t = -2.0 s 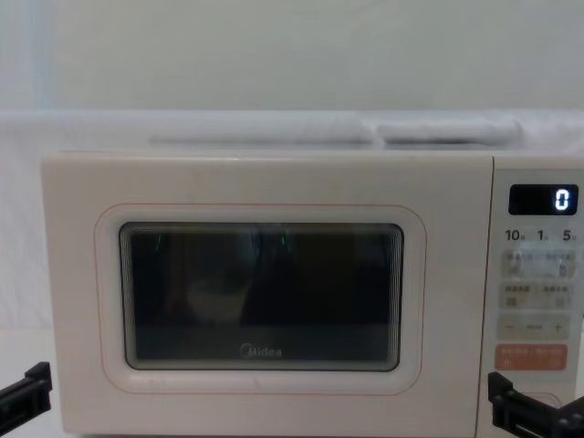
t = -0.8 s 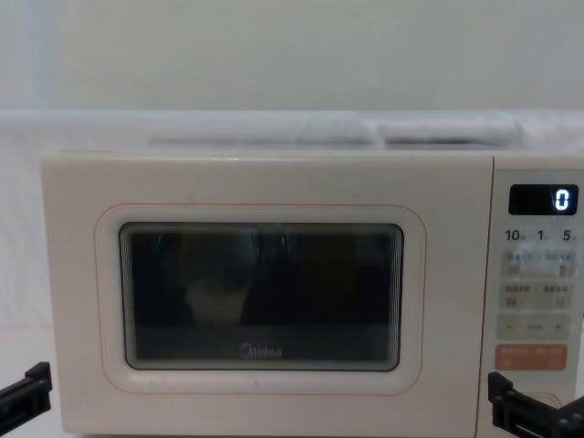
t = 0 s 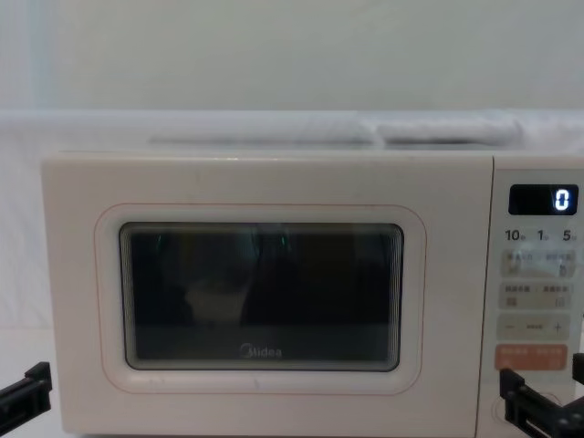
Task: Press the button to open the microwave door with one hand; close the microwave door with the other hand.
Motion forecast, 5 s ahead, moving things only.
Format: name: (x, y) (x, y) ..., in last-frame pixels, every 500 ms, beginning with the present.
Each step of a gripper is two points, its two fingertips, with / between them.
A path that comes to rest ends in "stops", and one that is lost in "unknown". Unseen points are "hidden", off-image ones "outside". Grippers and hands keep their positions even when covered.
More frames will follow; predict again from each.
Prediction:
right gripper: (506, 381)/(579, 365) (531, 377)/(560, 370) (545, 376)/(554, 374) (547, 378)/(556, 376) (556, 392)/(565, 390) (549, 414)/(558, 412) (538, 421)/(547, 419) (534, 418)/(542, 416) (531, 412)/(539, 411) (528, 408)/(537, 406) (523, 409)/(531, 408)

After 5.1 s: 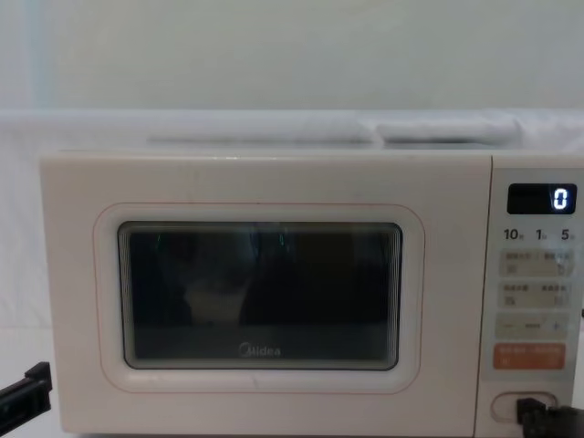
cream microwave door: (266, 295) (266, 295) (266, 295) (269, 297) (254, 304) (201, 312) (139, 311) (77, 311) (40, 310) stops
right gripper: (522, 410)/(530, 408) (521, 406)/(529, 404) (520, 403)/(528, 401) (516, 402)/(524, 400) (512, 403)/(520, 401) (520, 402)/(529, 399) (539, 398)/(550, 393) (559, 395)/(571, 387) (567, 395)/(582, 385) (563, 403)/(582, 393) (565, 411)/(582, 401)

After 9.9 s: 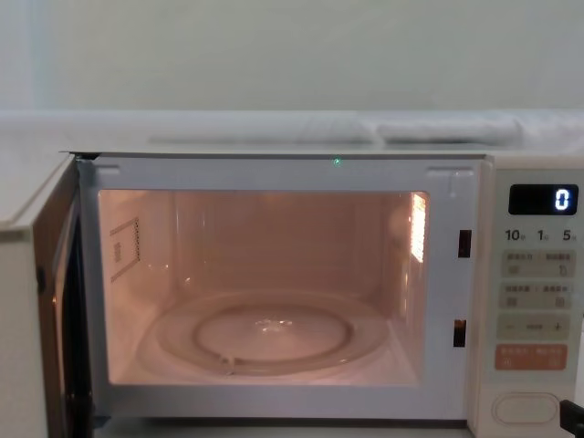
cream microwave door: (40, 310) (40, 310) (40, 310) (40, 310) (40, 310) (90, 312) (153, 314) (213, 313) (272, 309) (279, 304) (277, 299)
left gripper: outside outside outside outside outside outside (74, 227)/(66, 223) (127, 228)/(119, 223) (215, 228)/(207, 224) (252, 216)/(244, 213) (275, 200)/(267, 197)

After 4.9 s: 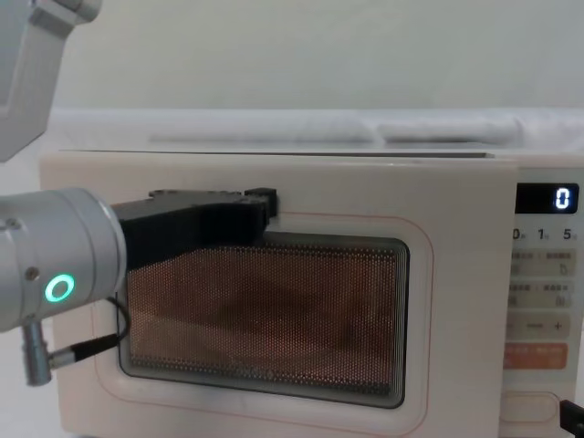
cream microwave door: (278, 300) (274, 297) (270, 296) stops
left gripper: (274, 203)/(266, 199) (282, 191)/(274, 188) (285, 193)/(276, 191) (285, 192)/(276, 189) (284, 196)/(276, 193) (277, 205)/(269, 202) (268, 222)/(251, 219) (226, 275)/(175, 265) (179, 339)/(98, 325) (135, 404)/(38, 395) (130, 413)/(35, 404)

